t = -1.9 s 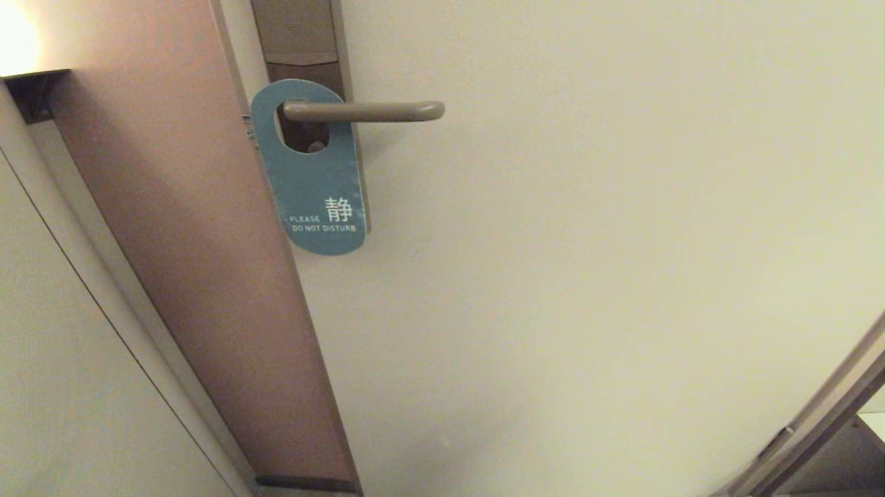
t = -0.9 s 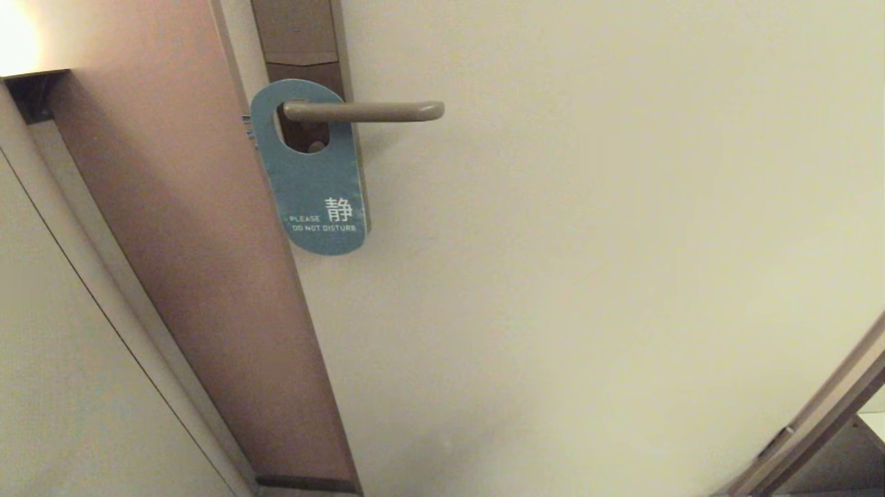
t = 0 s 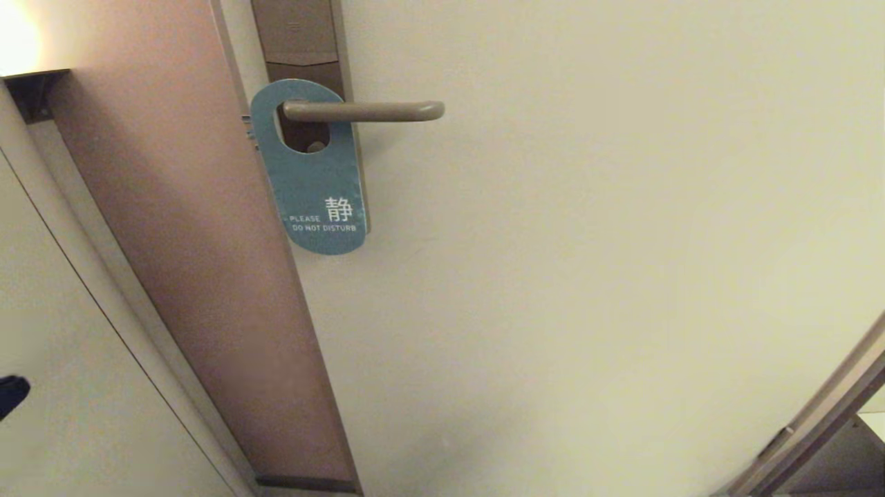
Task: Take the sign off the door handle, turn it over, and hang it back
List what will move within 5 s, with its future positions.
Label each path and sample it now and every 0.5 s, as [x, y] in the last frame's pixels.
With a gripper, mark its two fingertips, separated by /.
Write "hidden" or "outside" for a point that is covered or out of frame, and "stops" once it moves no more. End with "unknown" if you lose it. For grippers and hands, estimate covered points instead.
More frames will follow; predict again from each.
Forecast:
robot's left gripper: [25, 388]/[27, 388] [186, 282]/[187, 282] [207, 254]/[207, 254] [208, 254]/[207, 254] [230, 239]/[206, 266] [237, 225]/[209, 261] [265, 222]/[239, 260] [296, 222]/[270, 261] [312, 211]/[286, 252] [321, 207]/[294, 251] [330, 205]/[303, 251]

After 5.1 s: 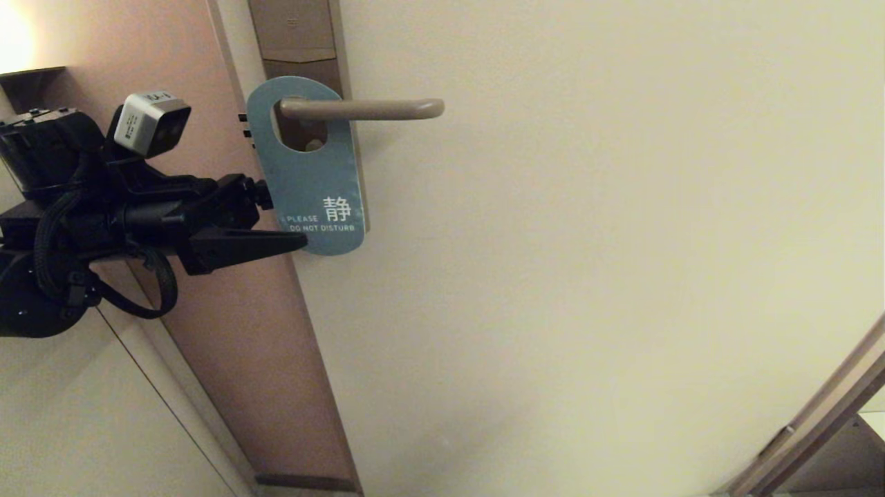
blue do-not-disturb sign: [307, 167] [307, 167] [307, 167] [307, 167] [307, 167] [307, 167] [307, 167] [307, 167] [299, 167] [290, 168] [281, 168]
robot's left gripper: [333, 204]/[306, 250] [333, 202]/[306, 249] [296, 189]/[271, 234] [291, 187]/[266, 232] [317, 191]/[295, 237] [327, 196]/[306, 240] [334, 199]/[314, 243] [332, 201]/[320, 229] [324, 208]/[324, 210] [316, 195]/[316, 197] [309, 199]/[309, 201]

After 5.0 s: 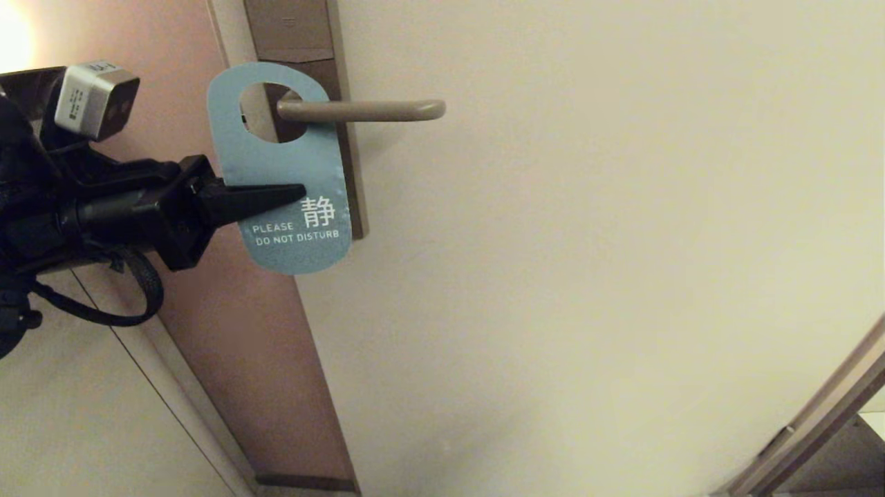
blue do-not-disturb sign: [281, 168] [300, 163] [332, 170] [358, 164] [381, 150] [403, 141] [427, 142] [471, 159] [552, 198] [621, 219] [644, 227]
robot's left gripper: [309, 199]/[309, 201] [327, 193]/[328, 194] [355, 205]/[356, 206] [382, 198]/[384, 199] [398, 180]/[400, 181] [416, 164]/[418, 164] [448, 177]/[450, 177] [485, 188]/[488, 189] [564, 248]/[566, 250] [642, 270]/[645, 272] [650, 290]/[653, 292]

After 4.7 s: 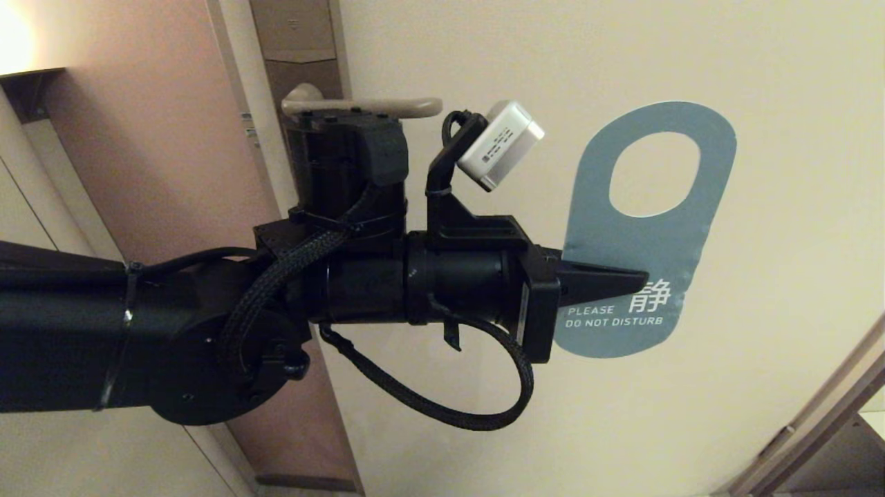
blue do-not-disturb sign: [644, 229] [643, 225] [646, 218] [672, 224] [678, 229] [692, 230] [706, 226] [719, 220] [726, 223] [729, 231] [726, 241]
robot's left gripper: [653, 286]/[655, 288] [654, 279]/[656, 281] [658, 277]/[661, 279] [688, 287]/[691, 290] [689, 290]/[692, 293] [698, 295]/[701, 298] [726, 294]/[730, 297] [733, 286]/[737, 289] [745, 291]/[749, 294] [742, 296]/[746, 299] [736, 304]/[740, 307]
robot's right gripper: outside outside outside [752, 379]/[752, 377] [711, 384]/[711, 383] [709, 403]/[702, 354] [688, 393]/[674, 320] [666, 377]/[652, 298] [654, 373]/[641, 293] [652, 375]/[639, 294] [646, 364]/[635, 287]

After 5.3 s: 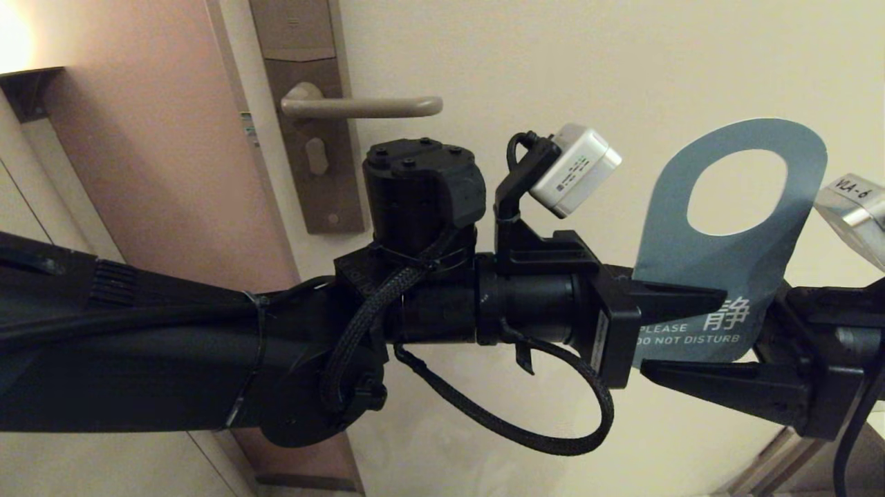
blue do-not-disturb sign: [723, 247] [718, 252] [707, 259] [703, 260] [714, 258] [739, 258] [779, 268] [804, 257] [824, 248] [843, 241] [856, 253]
robot's left gripper: [735, 307]/[738, 310] [733, 309]/[736, 312] [729, 311]/[740, 321] [702, 284]/[777, 349] [628, 277]/[707, 356] [550, 267]/[619, 357] [501, 316]/[530, 382] [329, 287]/[329, 288] [167, 354]/[168, 355] [108, 452]/[110, 452] outside
robot's right gripper: [643, 357]/[635, 293] [637, 327]/[636, 319] [636, 328]/[635, 320] [639, 332]/[638, 323] [646, 325]/[646, 316] [660, 316]/[661, 309] [692, 328]/[694, 320] [715, 313]/[719, 306] [729, 303]/[734, 297] [746, 293]/[753, 288] [755, 304]/[761, 298]

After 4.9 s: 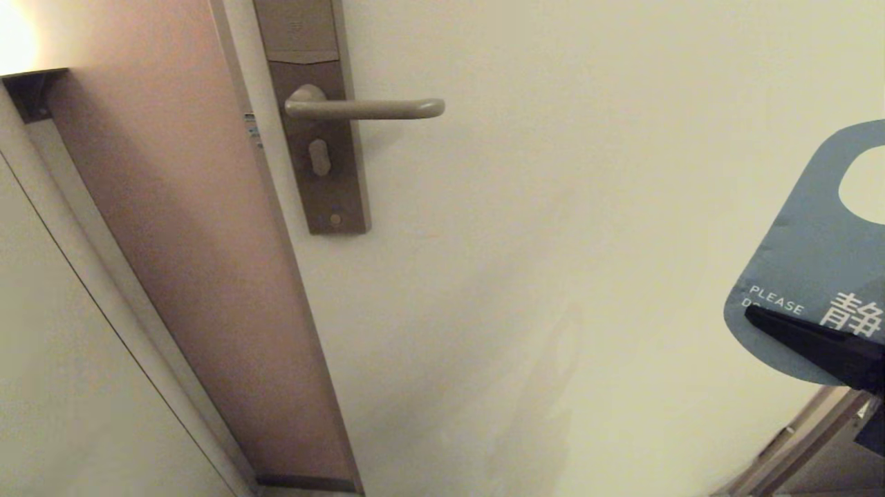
blue do-not-disturb sign: [853, 251] [871, 265] [884, 270] [882, 261] [860, 248] [780, 227] [715, 181] [657, 166] [601, 161] [551, 152] [517, 138]
robot's right gripper: [753, 303]/[759, 297] [770, 319]/[776, 312] [785, 318]/[791, 312] [794, 313]/[802, 308] [763, 295]/[771, 291] [697, 285]/[705, 280] [637, 239]/[645, 235] [596, 229]/[604, 224] [541, 228]/[550, 223] [504, 232]/[514, 226] [472, 209]/[481, 204]

